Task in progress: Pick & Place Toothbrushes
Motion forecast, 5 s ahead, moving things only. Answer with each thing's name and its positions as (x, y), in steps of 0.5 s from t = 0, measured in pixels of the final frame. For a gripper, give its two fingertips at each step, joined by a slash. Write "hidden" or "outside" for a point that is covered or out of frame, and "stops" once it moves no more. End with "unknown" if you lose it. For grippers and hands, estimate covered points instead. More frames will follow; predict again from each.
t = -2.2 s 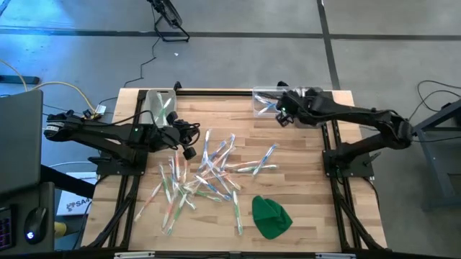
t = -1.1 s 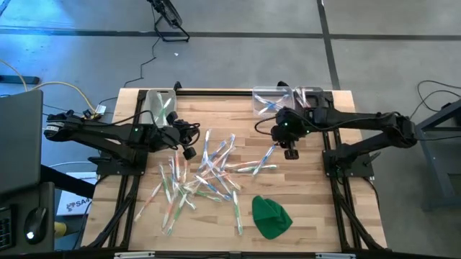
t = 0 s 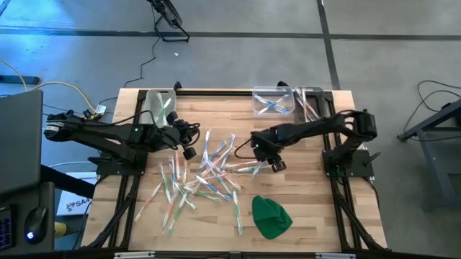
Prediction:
blue wrapped toothbrush: (264, 160) (264, 160) (265, 155) (270, 142) (278, 132) (278, 116) (273, 102) (272, 99) (273, 102) stops
robot's right gripper: (268, 160)/(265, 154) (268, 161)/(266, 156) (268, 155)/(267, 154) (270, 144)/(270, 144) (276, 136)/(276, 136) (271, 125)/(272, 125) (267, 107)/(267, 106) (269, 99)/(269, 98) (273, 101)/(273, 101) (274, 104)/(275, 103) (273, 105)/(276, 101)

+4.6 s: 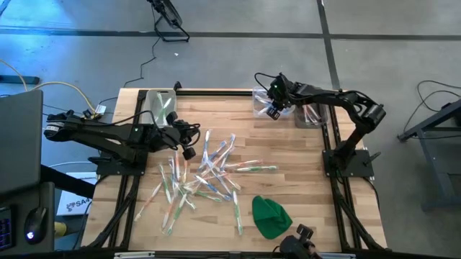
robot's right gripper: (274, 104)/(275, 103) (274, 104)/(277, 99) (270, 101)/(273, 97) (262, 111)/(264, 107) (256, 122)/(258, 118) (251, 132)/(252, 128) (250, 137)/(251, 133) (245, 144)/(246, 140) (258, 153)/(259, 149) (265, 161)/(266, 156) (267, 167)/(267, 162)

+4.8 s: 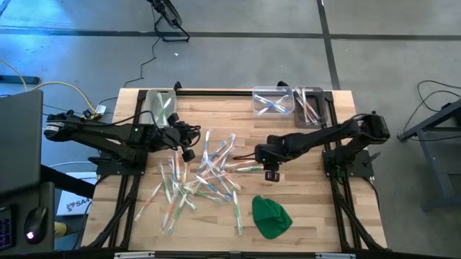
green wrapped toothbrush: (256, 168) (256, 169) (256, 168) (257, 167) (257, 160) (253, 142) (249, 125) (248, 117) stops
robot's left gripper: (199, 133)/(199, 133) (199, 133)/(199, 133) (199, 133)/(199, 133) (199, 133)/(199, 133) (201, 131)/(201, 131) (212, 117)/(212, 117) (228, 118)/(228, 118) (230, 110)/(230, 114) (232, 105)/(233, 113) (242, 107)/(242, 115) (243, 106)/(244, 114)
robot's right gripper: (266, 165)/(266, 161) (268, 169)/(268, 164) (267, 168)/(267, 166) (269, 169)/(269, 169) (269, 166)/(269, 165) (260, 144)/(260, 143) (252, 125)/(252, 124) (252, 119)/(252, 119) stops

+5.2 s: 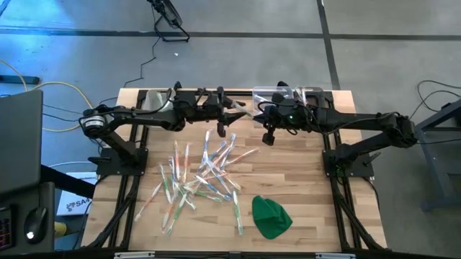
green wrapped toothbrush: (249, 115) (248, 115) (246, 114) (240, 111) (215, 98) (192, 89) (174, 96) (167, 101) (166, 105) (165, 108) (164, 111)
robot's left gripper: (246, 105)/(246, 113) (246, 108)/(246, 109) (246, 109)/(246, 109) (240, 101)/(240, 102) (214, 87)/(214, 88) (194, 79)/(194, 80) (170, 81)/(171, 82) (164, 91)/(165, 91) (164, 100)/(165, 100) (157, 97)/(165, 99) (166, 96)/(172, 97)
robot's right gripper: (254, 118)/(254, 118) (254, 119)/(254, 119) (253, 120)/(254, 116) (267, 121)/(270, 111) (282, 114)/(285, 108) (281, 112)/(282, 110) (275, 116)/(276, 114) stops

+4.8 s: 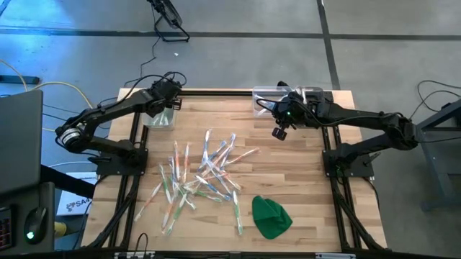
orange wrapped toothbrush: (241, 157) (241, 157) (241, 157) (241, 157) (241, 157) (241, 157) (241, 157) (241, 157) (241, 157) (249, 153) (259, 137)
blue wrapped toothbrush: (228, 152) (228, 152) (228, 152) (228, 152) (228, 152) (228, 152) (228, 152) (228, 152) (228, 152) (234, 145) (237, 143)
robot's left gripper: (157, 96)/(166, 98) (177, 95)/(178, 96) (187, 98)/(187, 98) (194, 107)/(194, 107) (193, 128)/(193, 128) (193, 137)/(193, 137) (193, 136)/(193, 136) (193, 136)/(193, 136) (193, 136)/(193, 136) (194, 133)/(194, 133) (191, 126)/(191, 126)
robot's right gripper: (273, 116)/(274, 115) (273, 116)/(274, 115) (273, 116)/(274, 115) (271, 120)/(272, 119) (262, 134)/(262, 133) (254, 140)/(254, 138) (252, 152)/(251, 147) (250, 156)/(250, 150) (251, 155)/(250, 152) (258, 154)/(258, 153) (268, 155)/(268, 154)

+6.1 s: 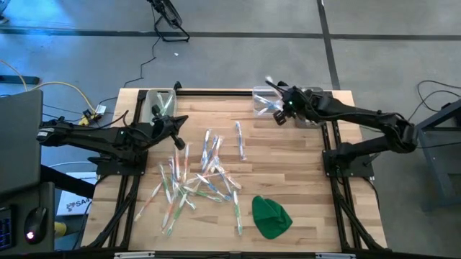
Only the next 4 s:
orange wrapped toothbrush: (281, 94) (294, 91) (308, 90) (310, 98) (308, 101) (308, 105) stops
robot's right gripper: (284, 106)/(285, 105) (296, 103)/(296, 103) (309, 102)/(309, 102) (310, 111)/(310, 111) (304, 112)/(307, 112) (303, 110)/(310, 112) (301, 104)/(303, 104) (290, 92)/(290, 92) (277, 97)/(277, 97)

